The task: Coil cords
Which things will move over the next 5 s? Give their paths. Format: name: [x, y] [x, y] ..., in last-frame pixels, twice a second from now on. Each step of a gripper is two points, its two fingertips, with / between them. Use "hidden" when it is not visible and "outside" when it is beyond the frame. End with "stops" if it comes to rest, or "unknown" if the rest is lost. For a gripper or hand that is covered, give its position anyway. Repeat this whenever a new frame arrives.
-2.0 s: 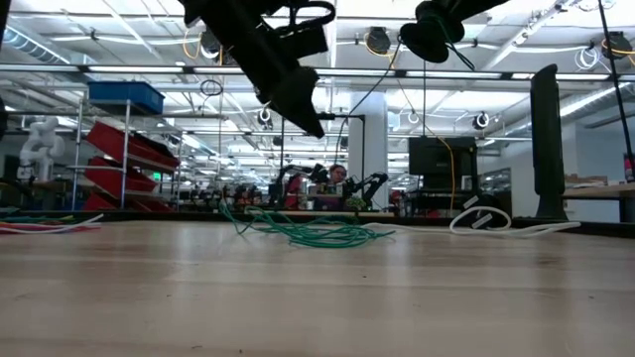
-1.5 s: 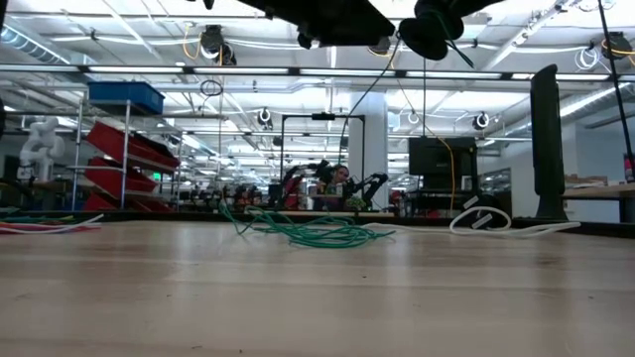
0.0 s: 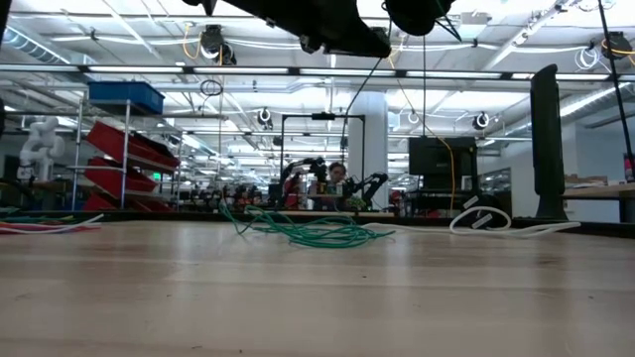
black spool: [417, 8] [421, 26] [400, 10] [427, 31] [383, 5] hidden [416, 0] stops
robot's left gripper: [388, 53]/[388, 53] [357, 12]/[357, 12] [357, 89]/[357, 89] [346, 57]/[346, 57] [305, 121]/[305, 121] [304, 125]/[312, 128] [308, 125]/[316, 125] [362, 64]/[366, 38] [404, 57]/[422, 39] [407, 56]/[417, 48] [411, 50]/[414, 48]
robot's right gripper: outside [443, 29]/[434, 33] outside [444, 39]/[435, 42] outside outside outside outside outside outside outside

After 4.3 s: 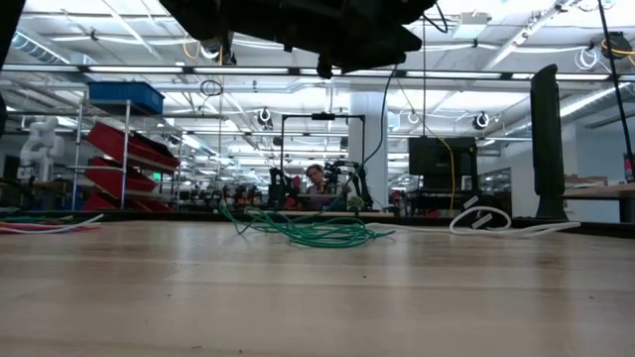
black spool: [412, 3] [416, 4] [417, 5] [410, 2] [403, 0] [428, 42] [410, 79] [403, 75] [389, 52] [387, 42] [395, 43]
robot's left gripper: [406, 55]/[420, 44] [408, 53]/[416, 47] [403, 37]/[403, 37] [388, 19]/[388, 19] [348, 90]/[348, 90] [338, 32]/[338, 32] [301, 94]/[302, 94] [302, 110]/[310, 111] [371, 97]/[386, 93] [406, 94]/[420, 89] [412, 98]/[414, 97]
robot's right gripper: outside outside outside [409, 53]/[404, 55] outside [467, 57]/[455, 63] [422, 75]/[416, 74] [415, 70]/[410, 70] [406, 45]/[400, 45] [408, 37]/[402, 38] [411, 39]/[405, 40]

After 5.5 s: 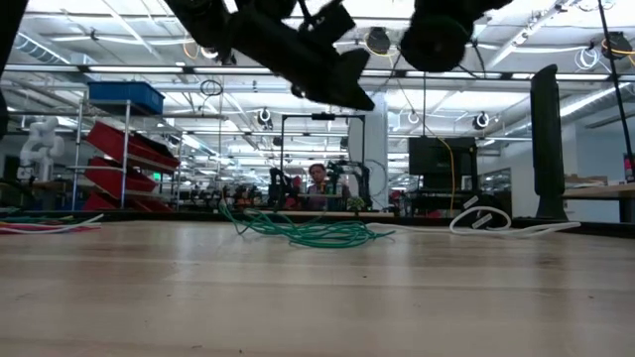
black spool: [437, 40] [403, 48] [405, 21] [425, 16] [426, 31] [414, 29] [403, 17] [408, 16] [404, 22] [377, 27] [424, 24]
robot's left gripper: [372, 105]/[372, 105] [359, 82]/[359, 82] [327, 154]/[327, 154] [327, 161]/[330, 163] [330, 146]/[341, 150] [328, 99]/[346, 108] [377, 70]/[397, 63] [385, 63]/[389, 62] [378, 37]/[378, 37] [372, 82]/[372, 82] [336, 126]/[336, 126]
robot's right gripper: [460, 18]/[447, 26] [426, 89]/[422, 88] outside [459, 4]/[446, 11] [456, 4]/[443, 11] [441, 12]/[430, 18] outside outside [440, 53]/[432, 58] [392, 16]/[387, 19] outside/[449, 6]

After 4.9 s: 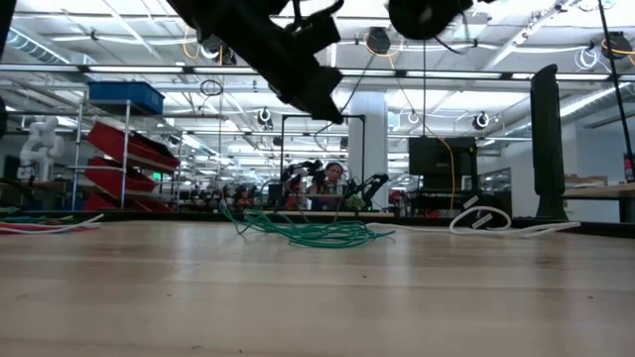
black spool: [421, 11] [437, 76] [417, 87] [411, 57] [404, 41] [393, 37] [383, 23] [387, 23] [406, 44] [428, 78] [437, 76]
robot's left gripper: [341, 121]/[341, 122] [332, 124]/[333, 124] [319, 136]/[323, 138] [350, 107]/[364, 105] [394, 66]/[406, 59] [392, 59]/[407, 52] [383, 70]/[399, 66] [384, 78]/[395, 76] [380, 67]/[380, 67] [382, 52]/[383, 52] [361, 104]/[361, 104]
robot's right gripper: outside [455, 61]/[446, 65] [430, 79]/[424, 80] [422, 43]/[418, 45] [412, 25]/[409, 27] [403, 32]/[400, 35] [398, 13]/[394, 17] [400, 4]/[395, 9] [431, 14]/[423, 21] [412, 58]/[410, 60] outside

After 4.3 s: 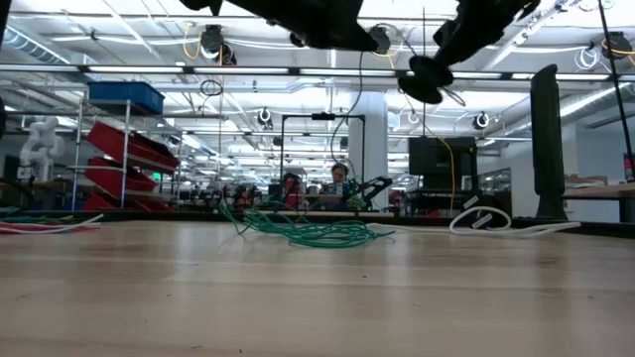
black spool: [425, 79] [433, 77] [442, 75] [443, 69] [431, 59] [420, 48] [412, 46] [409, 56] [408, 53] [415, 3] [438, 75]
robot's left gripper: [378, 44]/[378, 44] [373, 91]/[373, 91] [349, 116]/[349, 116] [335, 132]/[336, 133] [320, 139]/[331, 148] [365, 78]/[386, 76] [371, 77]/[386, 77] [377, 73]/[381, 73] [386, 55]/[386, 55] [350, 102]/[350, 102] [338, 88]/[339, 88]
robot's right gripper: [435, 67]/[431, 70] outside/[396, 3] [469, 10]/[457, 19] [455, 69]/[448, 72] [442, 76]/[436, 78] [432, 49]/[425, 53] [429, 19]/[421, 24] [433, 27]/[425, 32] [410, 45]/[405, 47] outside [453, 62]/[445, 67]

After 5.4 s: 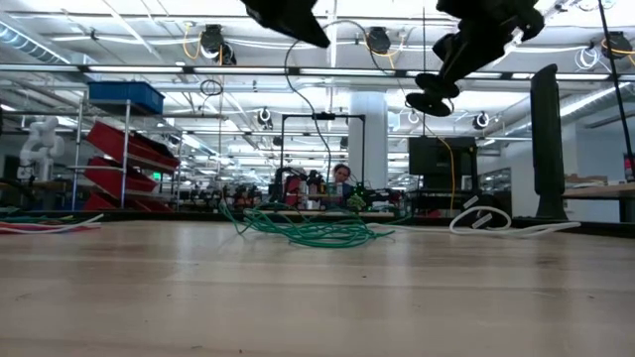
black spool: [433, 95] [413, 82] [404, 72] [411, 54] [402, 41] [400, 33] [400, 34] [396, 30] [404, 51] [416, 78] [397, 65]
robot's left gripper: [329, 45]/[329, 45] [301, 101]/[301, 101] [307, 162]/[308, 164] [339, 120]/[354, 126] [378, 100]/[401, 100] [368, 119]/[384, 125] [382, 90]/[400, 89] [398, 85]/[408, 81] [385, 98]/[385, 98] [362, 97]/[362, 97] [327, 136]/[327, 136]
robot's right gripper: [442, 85]/[437, 87] [418, 76]/[415, 78] [410, 64]/[408, 66] [418, 44]/[415, 47] [413, 17]/[409, 22] [413, 18]/[408, 23] [414, 19]/[409, 24] [409, 13]/[404, 19] [426, 13]/[419, 20] [424, 67]/[420, 69] [408, 4]/[402, 10]

